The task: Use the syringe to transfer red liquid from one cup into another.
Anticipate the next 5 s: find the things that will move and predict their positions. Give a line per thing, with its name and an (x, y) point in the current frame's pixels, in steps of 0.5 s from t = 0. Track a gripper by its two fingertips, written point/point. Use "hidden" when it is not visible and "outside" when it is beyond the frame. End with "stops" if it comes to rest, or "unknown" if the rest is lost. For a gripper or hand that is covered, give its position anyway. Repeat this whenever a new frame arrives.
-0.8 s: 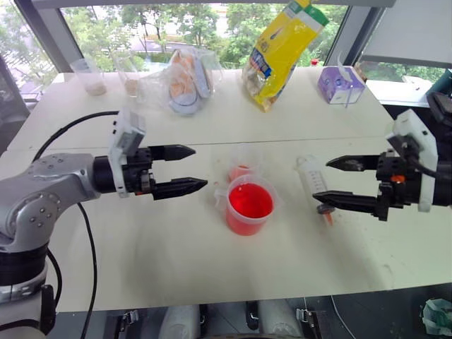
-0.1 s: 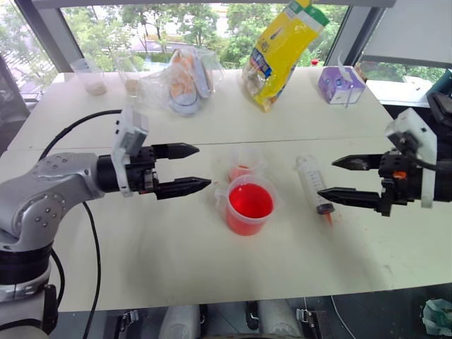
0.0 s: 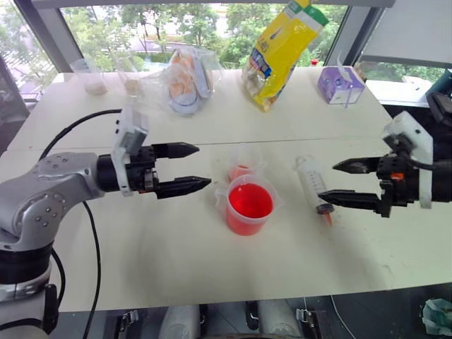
clear plastic syringe: (315, 186) (315, 186) (315, 186) (321, 185) (289, 156) (261, 142) (253, 155) (249, 165) stops
left gripper: (200, 149)/(212, 181) (207, 148)/(219, 181) (210, 149)/(223, 181) (209, 148)/(223, 180) (215, 132)/(226, 165) (224, 122)/(232, 157) (237, 130)/(244, 167) (251, 136)/(257, 174) (254, 137)/(259, 160) (256, 138)/(261, 145) (256, 133)/(260, 138)
right gripper: (332, 167)/(317, 196) (315, 174)/(309, 177) (307, 179)/(302, 185) (309, 176)/(302, 182) (284, 145)/(270, 155) (261, 132)/(242, 145) (253, 144)/(236, 158) (250, 151)/(234, 168) (250, 155)/(234, 171) (250, 158)/(234, 173) (250, 160)/(234, 175)

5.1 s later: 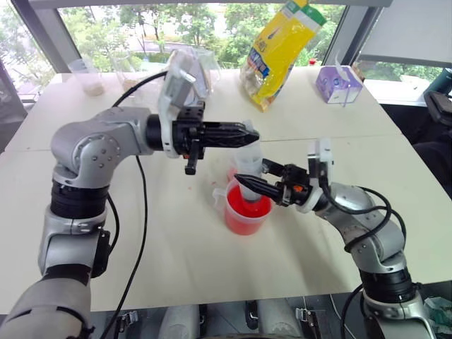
clear plastic syringe: (249, 166) (255, 149) (270, 76) (256, 94) (254, 106) (253, 114) (249, 116) (245, 119) (243, 119) (243, 116) (258, 110)
left gripper: (256, 132)/(260, 137) (218, 126)/(224, 155) (187, 79)/(201, 107) (201, 63)/(220, 86) (227, 55)/(242, 77) (249, 59)/(255, 73) (245, 67)/(250, 78) (241, 74)/(245, 84) (235, 78)/(240, 88) (219, 70)/(229, 91) (208, 83)/(220, 112)
right gripper: (250, 160)/(234, 176) (254, 143)/(237, 158) (270, 69)/(249, 81) (255, 90)/(239, 99) (253, 101)/(237, 112) (252, 107)/(236, 119) (249, 108)/(233, 120) (246, 108)/(229, 120) (244, 108)/(227, 120) (244, 104)/(228, 114) (258, 96)/(243, 105)

